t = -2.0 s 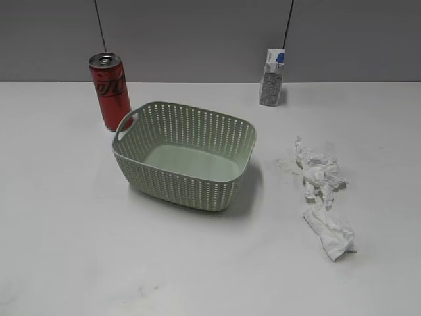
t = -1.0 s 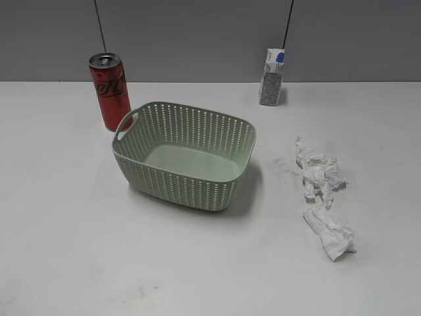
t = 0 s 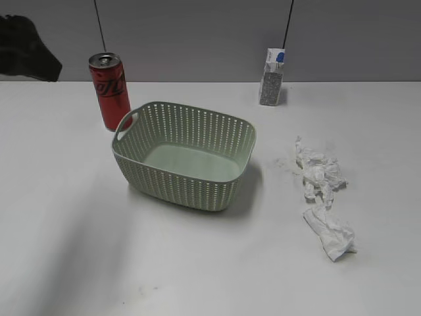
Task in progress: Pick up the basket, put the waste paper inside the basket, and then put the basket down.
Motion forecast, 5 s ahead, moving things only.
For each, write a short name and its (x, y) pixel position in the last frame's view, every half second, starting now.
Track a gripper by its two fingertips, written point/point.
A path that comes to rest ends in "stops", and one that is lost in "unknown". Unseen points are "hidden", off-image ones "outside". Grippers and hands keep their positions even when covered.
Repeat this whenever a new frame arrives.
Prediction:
green perforated plastic basket: (184, 157) (184, 157) (184, 157) (183, 157) (179, 159) (167, 143) (152, 158) (149, 164) stops
folded white tissue: (330, 234) (330, 234) (330, 234) (330, 234) (330, 234) (330, 234) (330, 234) (330, 235) (329, 236) (328, 237) (316, 178)
robot's left gripper: (12, 64)/(48, 73) (81, 82)/(112, 91) (104, 115)/(131, 124) (118, 135)/(142, 145) (129, 146)/(133, 148) (116, 129)/(116, 129) (84, 171)/(85, 171) (87, 171)/(88, 171) stops
robot's right gripper: outside outside outside outside outside outside outside outside (340, 214)/(369, 205) (313, 237)/(330, 227) (319, 168)/(319, 168)

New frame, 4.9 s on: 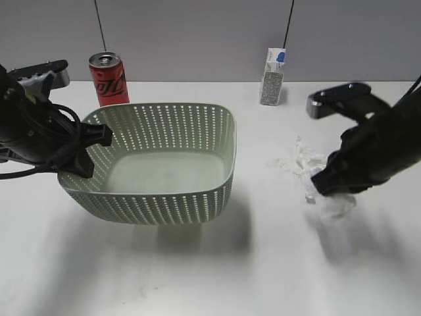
folded white tissue: (332, 199) (232, 68) (151, 169) (151, 170) (151, 170) (151, 171) (151, 171) (148, 172) stops
crumpled white tissue: (324, 178) (324, 178) (324, 178) (324, 178) (324, 178) (327, 167) (262, 83) (187, 126) (161, 152) stops
twisted white tissue strip: (309, 167) (309, 167) (309, 167) (309, 167) (309, 167) (309, 167) (309, 167) (309, 167) (309, 167) (311, 169) (280, 170)
robot's right gripper: (321, 192)/(322, 192) (223, 55)/(223, 55) (152, 112)/(185, 92) (314, 121)/(345, 112) (327, 165)/(355, 160) (341, 163)/(341, 162) (296, 73)/(296, 73) (167, 120)/(193, 103) (289, 81)/(322, 71) (296, 173)/(324, 167) (307, 179)/(308, 179)

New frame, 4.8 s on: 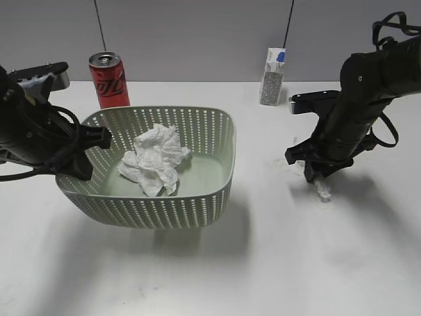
green perforated plastic basket: (149, 167) (148, 167) (148, 167) (190, 158) (221, 153) (222, 158) stops
folded white tissue: (147, 173) (147, 173) (147, 173) (178, 168) (203, 164) stops
crumpled white tissue: (161, 153) (161, 153) (161, 153) (193, 153) (216, 155) (215, 159) stops
twisted white tissue strip: (313, 172) (231, 167) (149, 161) (170, 162) (185, 164) stops
robot's left gripper: (87, 174)/(87, 174) (86, 174)/(86, 174) (86, 173)/(86, 173) (106, 155)/(106, 155) (164, 159)/(165, 159) (146, 155)/(184, 152) (66, 105)/(109, 106) outside outside stops
robot's right gripper: (308, 177)/(319, 176) (252, 74)/(252, 74) (146, 127)/(170, 117) (284, 91)/(317, 76) outside outside outside outside stops

